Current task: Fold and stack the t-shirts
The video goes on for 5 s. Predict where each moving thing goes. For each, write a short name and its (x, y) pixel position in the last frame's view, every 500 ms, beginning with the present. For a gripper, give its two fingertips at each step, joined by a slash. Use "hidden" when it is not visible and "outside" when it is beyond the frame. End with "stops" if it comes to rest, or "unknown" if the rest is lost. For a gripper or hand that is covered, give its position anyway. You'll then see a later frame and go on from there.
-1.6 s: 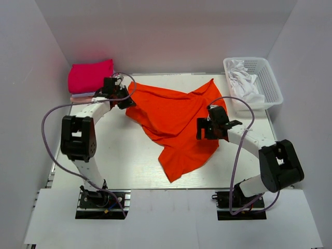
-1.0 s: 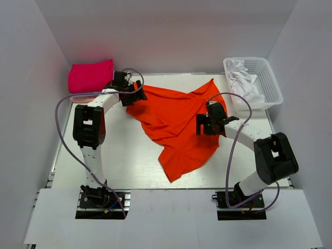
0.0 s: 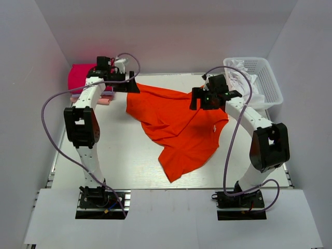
orange t-shirt: (179, 123) (179, 123) (179, 123) (179, 123) (179, 123) (180, 123) (178, 127) (178, 130) (184, 131) stops
robot's left gripper: (128, 91)/(139, 92) (129, 112)/(140, 111) (128, 108)/(139, 107) (132, 110)/(142, 109) (136, 111)/(141, 110) (135, 102)/(135, 102) (130, 115)/(130, 115) (128, 136)/(129, 136) (121, 143)/(133, 137) (131, 130)/(138, 126) (131, 139)/(139, 136)
robot's right gripper: (190, 108)/(205, 107) (189, 106)/(203, 106) (189, 106)/(202, 105) (190, 105)/(203, 105) (190, 105)/(203, 105) (193, 115)/(206, 115) (197, 133)/(211, 135) (199, 132)/(212, 136) (209, 134)/(222, 137) (212, 130)/(225, 133) (212, 131)/(226, 133)

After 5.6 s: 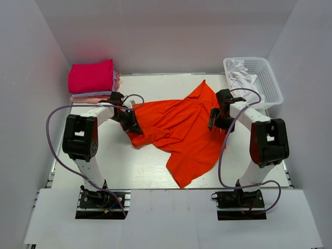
robot's left gripper: (143, 133)/(143, 133) (143, 120)/(143, 120) (129, 138)/(129, 138) (133, 127)/(133, 127) (130, 129)/(143, 123) (124, 135)/(139, 130) (127, 136)/(140, 132) (130, 133)/(136, 131) (124, 137)/(135, 134) (129, 136)/(139, 134) (128, 135)/(139, 134)
robot's right gripper: (211, 131)/(225, 133) (211, 133)/(224, 136) (211, 138)/(223, 141) (210, 138)/(222, 141) (210, 136)/(223, 138) (210, 135)/(223, 137) (211, 135)/(223, 138) (211, 136)/(223, 138) (210, 135)/(223, 138) (211, 132)/(223, 134) (210, 125)/(222, 127)

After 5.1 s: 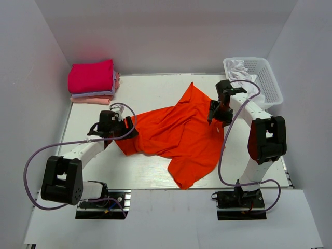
orange t-shirt: (180, 135) (180, 135) (180, 135) (180, 135) (180, 134) (180, 134) (180, 134) (173, 119) (168, 88) (179, 71) (181, 63)
robot's left gripper: (127, 135)/(138, 133) (127, 134)/(137, 132) (130, 135)/(135, 135) (130, 133)/(130, 133) (130, 126)/(130, 126) (129, 129)/(129, 129) (128, 134)/(129, 134) (122, 120)/(122, 120) (106, 79)/(106, 79) (95, 50)/(95, 50) (85, 17)/(85, 17)
robot's right gripper: (210, 124)/(222, 126) (209, 124)/(221, 126) (209, 122)/(221, 125) (209, 123)/(221, 125) (214, 136)/(226, 139) (215, 153)/(225, 157) (209, 159)/(219, 163) (210, 127)/(210, 127) (248, 57)/(248, 57) (261, 38)/(261, 38) (277, 21)/(277, 21)

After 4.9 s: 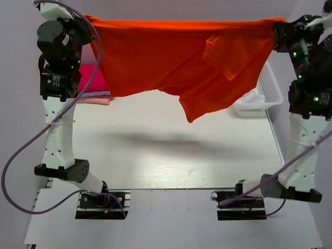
orange t-shirt: (182, 61) (181, 64) (183, 67) (182, 107) (182, 127) (182, 128) (182, 128) (177, 127) (165, 124) (162, 120) (160, 112)
robot's left gripper: (84, 18)/(84, 18) (119, 36)/(119, 36) (120, 47)/(120, 47) (121, 115)/(121, 115) (116, 167)/(129, 156) (113, 135)/(123, 126) (115, 130)/(121, 125) (118, 111)/(118, 111) (101, 89)/(101, 89) (112, 74)/(112, 74) (115, 72)/(127, 65)
robot's right gripper: (278, 21)/(278, 21) (248, 33)/(248, 33) (241, 49)/(241, 49) (228, 117)/(228, 117) (227, 152)/(234, 157) (212, 115)/(227, 120) (200, 115)/(214, 118) (201, 106)/(213, 107) (207, 112)/(207, 112) (207, 109)/(207, 109) (210, 107)/(210, 107)

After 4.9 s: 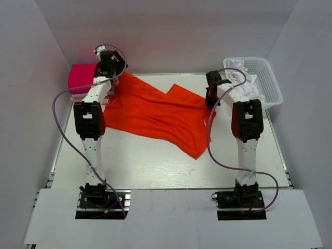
orange t-shirt: (161, 112) (159, 112) (159, 112) (159, 112) (159, 112) (157, 109) (154, 73) (162, 81) (164, 88) (164, 97) (164, 107)
robot's left gripper: (114, 71)/(124, 64) (108, 79)/(121, 71) (96, 123)/(105, 115) (99, 124)/(106, 117) (103, 121)/(103, 121) (96, 104)/(96, 104) (66, 39)/(66, 39) (60, 31)/(60, 31) (41, 51)/(41, 51) (37, 68)/(37, 68) (51, 77)/(51, 77)
robot's right gripper: (210, 108)/(210, 108) (206, 106)/(209, 106) (197, 111)/(213, 111) (194, 141)/(209, 140) (192, 149)/(207, 148) (200, 129)/(200, 129) (243, 51)/(243, 51) (259, 48)/(259, 48) (287, 66)/(287, 66) (295, 82)/(295, 82) (278, 88)/(278, 88)

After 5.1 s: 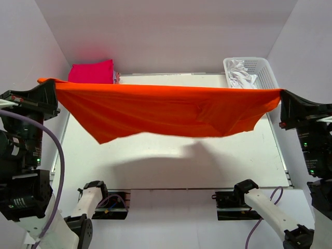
orange t-shirt: (164, 109) (168, 120) (170, 145) (168, 129) (167, 115) (169, 111) (170, 106) stops
robot's left gripper: (49, 77)/(49, 77) (52, 88)/(52, 88) (73, 98)/(73, 98) (91, 95)/(91, 95) (97, 87)/(97, 87) (102, 78)/(102, 78) (109, 67)/(109, 67) (117, 65)/(117, 65) (117, 63)/(128, 57) (122, 60)/(134, 55) (110, 118)/(124, 109)
robot's right gripper: (283, 87)/(283, 87) (290, 97)/(290, 97) (270, 103)/(270, 103) (241, 94)/(241, 94) (234, 86)/(234, 86) (232, 78)/(232, 78) (230, 71)/(230, 71) (227, 67)/(227, 67) (217, 57)/(226, 57) (208, 65)/(223, 65) (205, 118)/(220, 120)

